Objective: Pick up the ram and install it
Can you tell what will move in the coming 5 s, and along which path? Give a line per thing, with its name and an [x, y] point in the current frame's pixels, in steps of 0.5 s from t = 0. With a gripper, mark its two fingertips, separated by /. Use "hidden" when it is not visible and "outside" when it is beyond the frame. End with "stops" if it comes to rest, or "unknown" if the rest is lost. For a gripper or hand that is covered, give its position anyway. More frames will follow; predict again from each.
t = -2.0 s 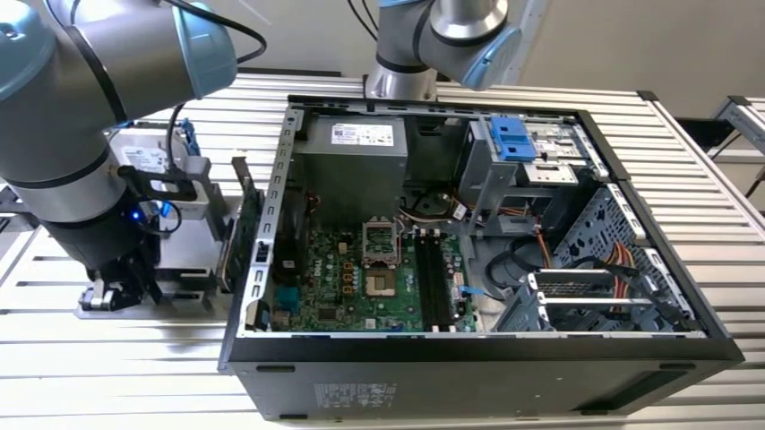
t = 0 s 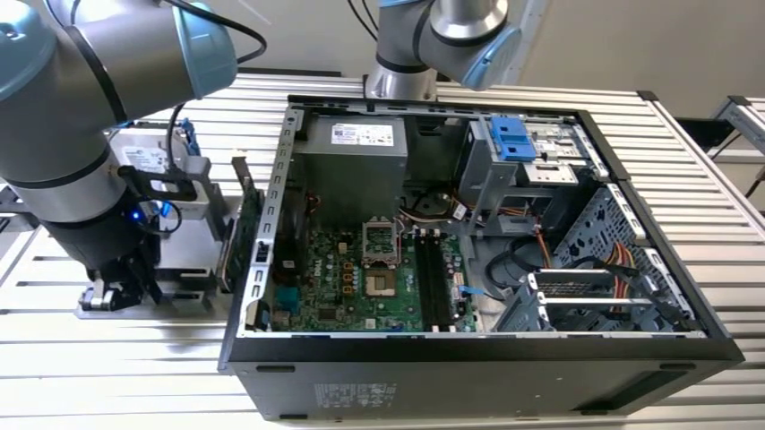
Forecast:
RAM stick: [147, 300] [145, 298] [144, 296] [142, 293] [140, 291] [138, 288] [136, 286] [134, 284] [133, 283] stops
gripper: [153, 301]/[153, 301] [153, 300]/[153, 300] [150, 296]/[150, 296] [147, 294]/[147, 294] [146, 291]/[146, 291] [144, 289]/[144, 289] [143, 287]/[143, 287] [141, 285]/[141, 285] [140, 283]/[140, 283] stops

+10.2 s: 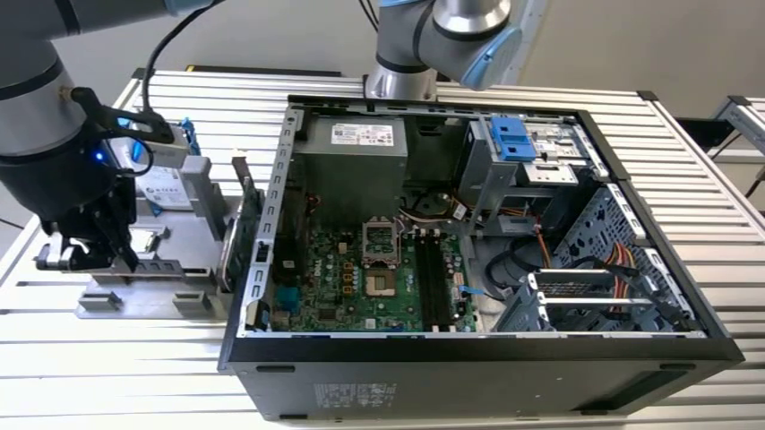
RAM stick: [121, 268] [120, 267] [119, 266] [118, 264] [117, 263] [116, 261] [115, 260] [114, 258] [113, 257] [111, 255] [108, 253]
gripper: [128, 268]/[128, 268] [127, 267]/[127, 267] [127, 266]/[127, 266] [126, 265]/[126, 265] [125, 264]/[125, 264] [124, 263]/[124, 263] [123, 261]/[123, 261] [121, 259]/[121, 259] [120, 258]/[120, 258] stops

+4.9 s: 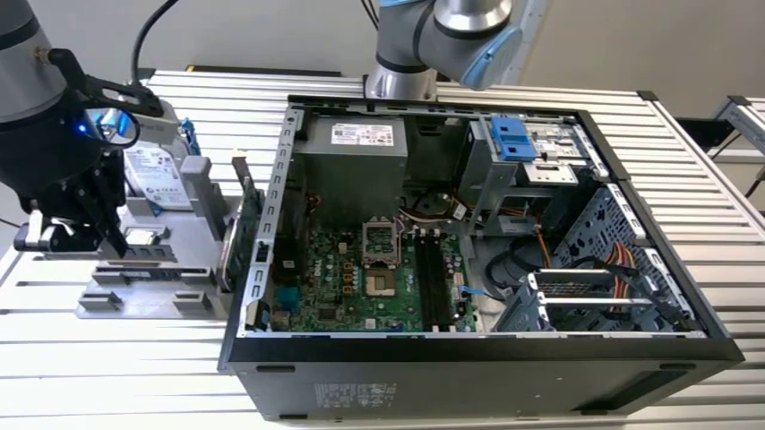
RAM stick: [109, 253] [107, 251] [106, 248] [104, 245] [102, 242] [100, 240] [98, 237] [97, 235] [95, 234] stops
gripper: [117, 254]/[117, 254] [115, 252]/[115, 252] [114, 250]/[114, 250] [112, 248]/[112, 248] [110, 245]/[110, 245] [108, 243]/[108, 243] [107, 241]/[107, 241] [105, 238]/[105, 238] [103, 236]/[103, 236] stops

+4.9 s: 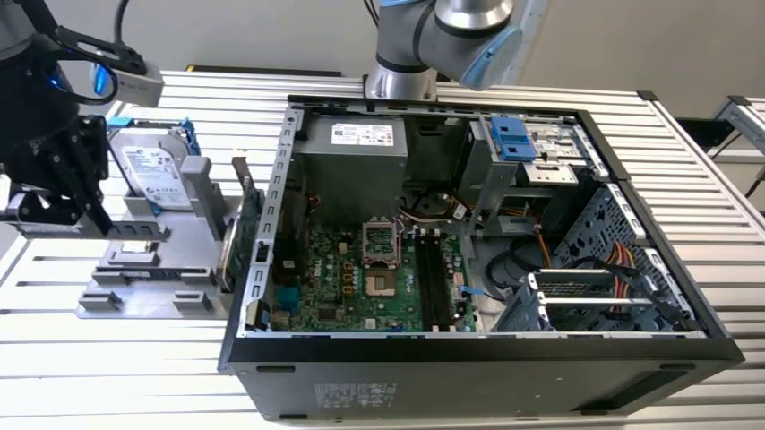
RAM stick: [92, 231] [90, 228] [88, 225] [86, 223] [85, 221] [84, 219] [83, 218] [82, 216] [80, 214] [79, 211] [77, 208]
gripper: [100, 232]/[100, 232] [98, 229]/[98, 229] [96, 227]/[96, 227] [94, 224]/[94, 224] [92, 223]/[92, 223] [92, 222]/[92, 222] [91, 221]/[91, 221] [90, 219]/[90, 219] [87, 216]/[87, 216] [84, 213]/[84, 213] [83, 210]/[83, 210]

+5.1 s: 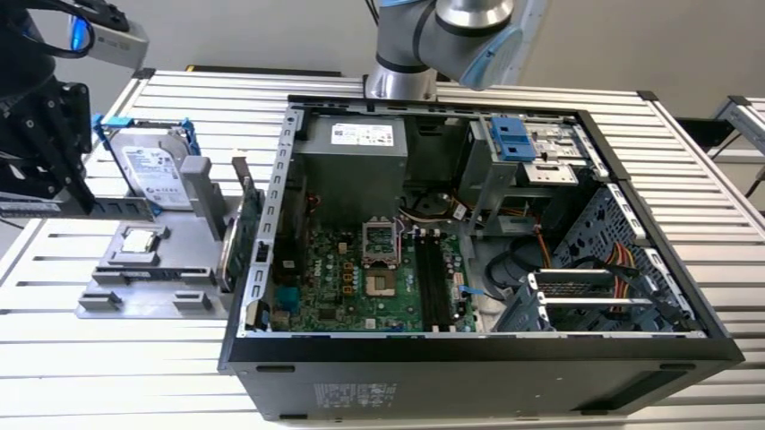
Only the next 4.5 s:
RAM stick: [76, 208] [74, 205] [72, 202] [70, 199] [68, 196] [65, 193] [62, 188] [59, 185] [57, 182] [55, 179]
gripper: [82, 210]/[82, 210] [80, 207]/[80, 207] [77, 204]/[77, 204] [75, 200]/[75, 200] [73, 198]/[73, 198] [70, 194]/[70, 194] [67, 190]/[67, 190] [64, 186]/[64, 186] [61, 183]/[61, 183] [59, 180]/[59, 180]

